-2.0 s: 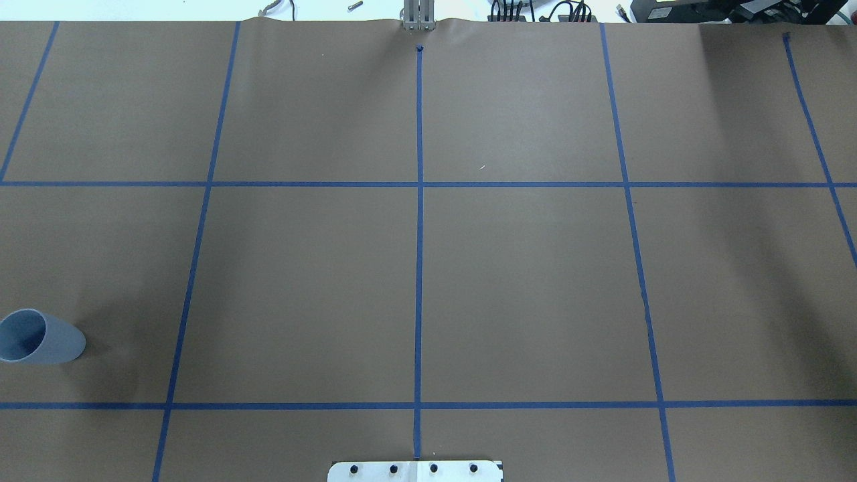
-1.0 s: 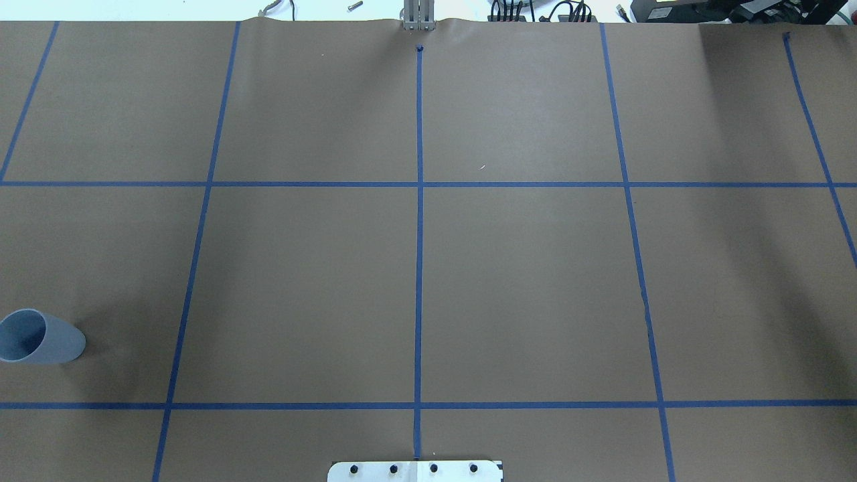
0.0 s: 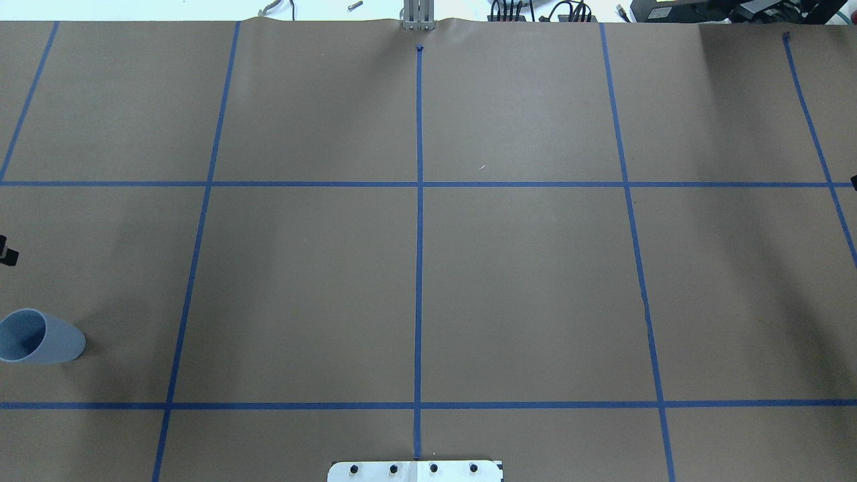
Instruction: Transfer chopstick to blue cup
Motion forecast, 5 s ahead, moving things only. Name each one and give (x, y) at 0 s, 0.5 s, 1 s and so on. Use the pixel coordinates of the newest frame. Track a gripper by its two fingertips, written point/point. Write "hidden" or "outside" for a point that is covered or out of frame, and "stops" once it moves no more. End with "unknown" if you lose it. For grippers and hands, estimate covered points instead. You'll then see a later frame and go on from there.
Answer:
blue cup: (40, 337) (40, 337) (40, 337) (40, 337) (146, 296) (260, 252) (374, 207) (427, 196) (430, 193) (422, 191) (419, 189)
robot's left gripper: outside/(13, 261) outside/(6, 309) outside/(12, 329) outside/(19, 334) (24, 327)/(28, 327) (176, 242)/(179, 242) (344, 209)/(347, 209) (411, 194)/(414, 194) (404, 190)/(407, 190) (397, 188)/(409, 186) (328, 168)/(373, 157)
robot's right gripper: (855, 186)/outside (850, 188)/outside (849, 189)/outside (849, 189)/outside (849, 188)/outside (848, 188)/outside (848, 188)/outside (848, 187)/outside (846, 185)/outside (844, 185)/outside outside

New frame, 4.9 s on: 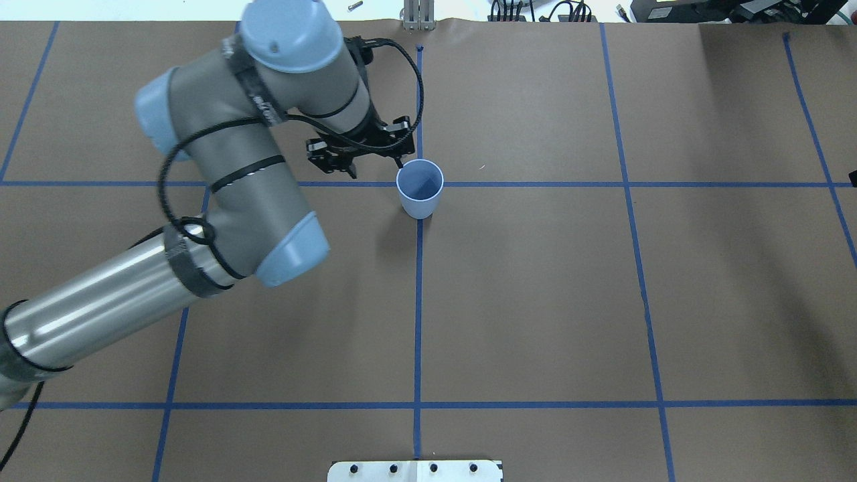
robot's left gripper: (355, 172)/(395, 163) (270, 152)/(324, 139) stops
robot's right gripper: (856, 182)/outside outside outside outside outside outside outside outside outside outside outside

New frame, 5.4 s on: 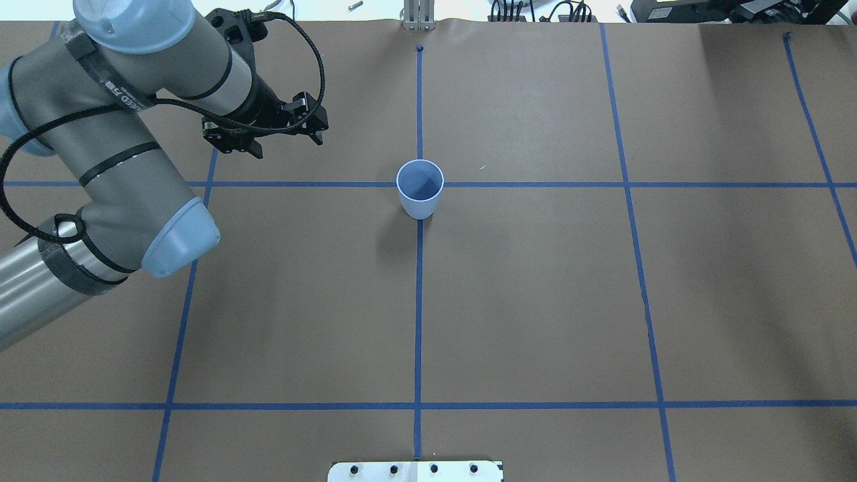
pink chopstick: hidden hidden (533, 142) (446, 140) (437, 141) (442, 166) (446, 183) stops
robot's left gripper: (263, 151)/(317, 139) (244, 148)/(298, 140) (190, 129)/(245, 127) (144, 127)/(198, 130) (135, 133)/(189, 136) (136, 142)/(189, 144) (123, 135)/(177, 137) (34, 129)/(89, 130) (6, 154)/(63, 152) (14, 150)/(73, 148) (17, 133)/(78, 137)
robot's right gripper: outside (817, 125)/(825, 127) (553, 123)/(560, 126) (453, 123)/(460, 126) (444, 122)/(450, 125) (428, 130)/(449, 140) (476, 82)/(533, 110) (672, 82)/(726, 94) (748, 115)/(803, 113) (766, 119)/(821, 118) (804, 139)/outside

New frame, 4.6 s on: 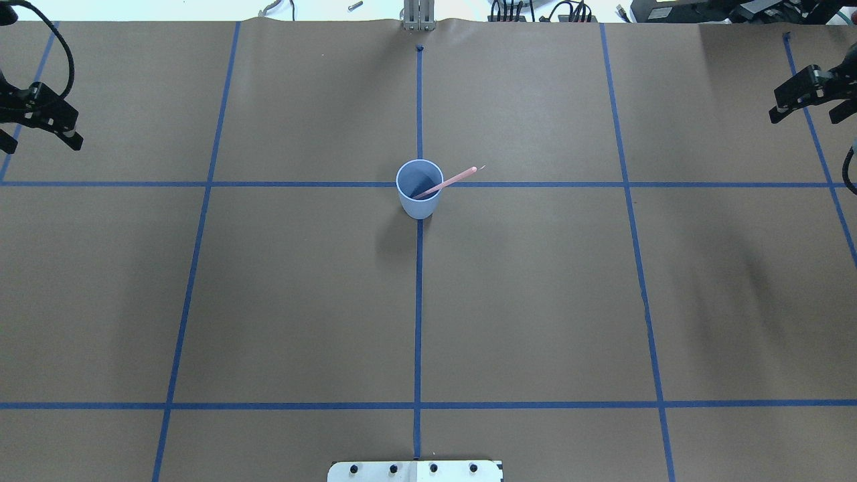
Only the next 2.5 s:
robot's left gripper: (16, 148)/(77, 145) (14, 129)/(74, 136) outside/(32, 137) outside outside outside
robot's right gripper: (774, 120)/(829, 120) (812, 145)/outside (835, 169)/outside (852, 181)/outside (855, 175)/outside (844, 165)/outside

